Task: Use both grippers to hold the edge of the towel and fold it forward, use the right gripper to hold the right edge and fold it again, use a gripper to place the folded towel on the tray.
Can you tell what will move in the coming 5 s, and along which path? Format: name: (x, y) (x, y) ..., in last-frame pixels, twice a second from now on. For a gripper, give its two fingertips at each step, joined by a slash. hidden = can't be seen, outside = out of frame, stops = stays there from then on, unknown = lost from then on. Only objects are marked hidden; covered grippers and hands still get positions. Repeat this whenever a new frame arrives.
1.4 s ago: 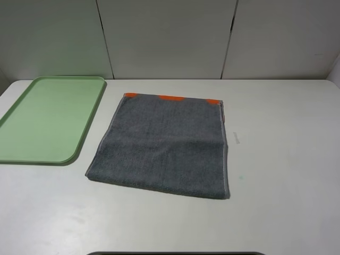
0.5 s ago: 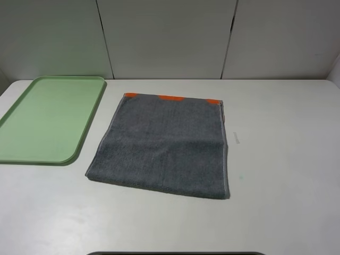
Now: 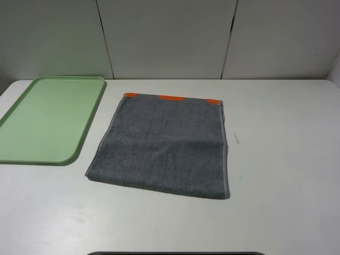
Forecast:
left gripper: outside outside outside outside outside (68, 164)/(55, 107) (93, 160)/(88, 111) (100, 167)/(102, 120) (100, 179)/(108, 132) (96, 190)/(111, 142) (88, 197)/(108, 149)
right gripper: outside outside outside outside outside (300, 132)/(330, 88) (282, 153)/(294, 108) (272, 159)/(279, 116) (265, 159)/(274, 119) (261, 158)/(270, 121) (256, 160)/(264, 121)

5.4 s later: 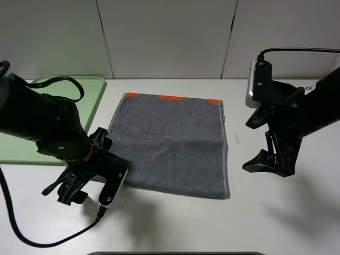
gray towel with orange stripes: (165, 145) (165, 145) (165, 145) (165, 145) (165, 145) (165, 145) (165, 145) (165, 145) (165, 143) (165, 138) (164, 133)
left gripper: (88, 197)/(108, 150) (88, 197)/(108, 150) (88, 197)/(108, 150) (88, 197)/(108, 150) (88, 197)/(108, 150) (93, 189)/(103, 163) (98, 182)/(102, 172) (98, 178)/(101, 175) (96, 173)/(98, 170) (89, 160)/(91, 156) (82, 143)/(84, 139)
right gripper: (243, 167)/(246, 124) (237, 173)/(242, 130) (236, 184)/(243, 142) (220, 205)/(226, 166) (214, 208)/(220, 169) (213, 200)/(218, 175) (215, 191)/(217, 181) (215, 187)/(217, 183) (216, 187)/(217, 183) (217, 180)/(218, 176) (219, 157)/(220, 154)

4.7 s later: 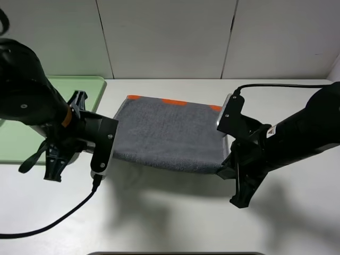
gray towel with orange stripes: (165, 135) (163, 132) (161, 129) (161, 130) (163, 127) (169, 125) (169, 125) (168, 128) stops
left gripper: (84, 151)/(86, 148) (81, 136)/(83, 132) (78, 120)/(79, 117) (90, 113)/(91, 110) (102, 109)/(103, 106) (113, 107)/(114, 104) (114, 108)/(115, 102) (117, 112)/(118, 96) (119, 112)/(120, 95) stops
right gripper: (217, 173)/(218, 169) (220, 145)/(222, 141) (224, 116)/(225, 113) (221, 114)/(221, 110) (212, 110)/(213, 107) (213, 108)/(214, 104) (212, 110)/(212, 105) (214, 113)/(211, 98) (217, 112)/(215, 93) (220, 111)/(220, 88) outside

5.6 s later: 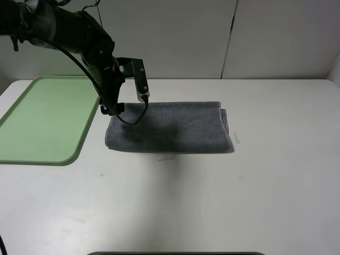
left gripper: (121, 112)/(122, 95) (121, 112)/(121, 95) (122, 112)/(119, 95) (121, 113)/(113, 95) (119, 118)/(94, 100) (130, 120)/(93, 112) (132, 127)/(97, 123) (134, 129)/(103, 127) (129, 127)/(111, 126) (125, 126)/(120, 125) (134, 115)/(129, 115)

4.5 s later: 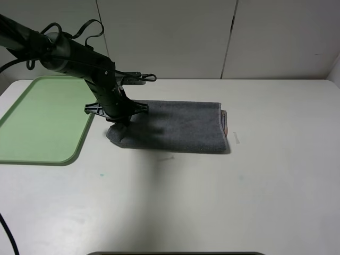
gray towel with orange stripes: (169, 126) (171, 126) (173, 125) (177, 125) (184, 129) (189, 129) (192, 127) stops
left gripper: (124, 126)/(120, 125) (134, 115)/(129, 115) (143, 105)/(138, 105) (157, 99)/(152, 99) (179, 110)/(174, 109) (195, 110)/(189, 109) (211, 112)/(186, 108) (218, 112)/(178, 106) (212, 114)/(172, 108) (202, 119)/(165, 116) (192, 125)/(157, 123)

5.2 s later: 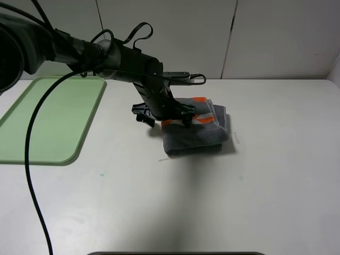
gray towel with orange stripes: (194, 127) (194, 127) (193, 126) (193, 126) (183, 126) (142, 115) (103, 109) (76, 105) (58, 105) (54, 113) (52, 115)
left gripper: (188, 127)/(153, 127) (183, 127)/(163, 127) (178, 127)/(172, 127) (178, 127)/(172, 126) (168, 126)/(161, 125) (129, 109)/(123, 108) (93, 99)/(87, 98) (64, 96)/(58, 95) (47, 96)/(42, 95) (57, 99)/(27, 91) (59, 102)/(21, 91)

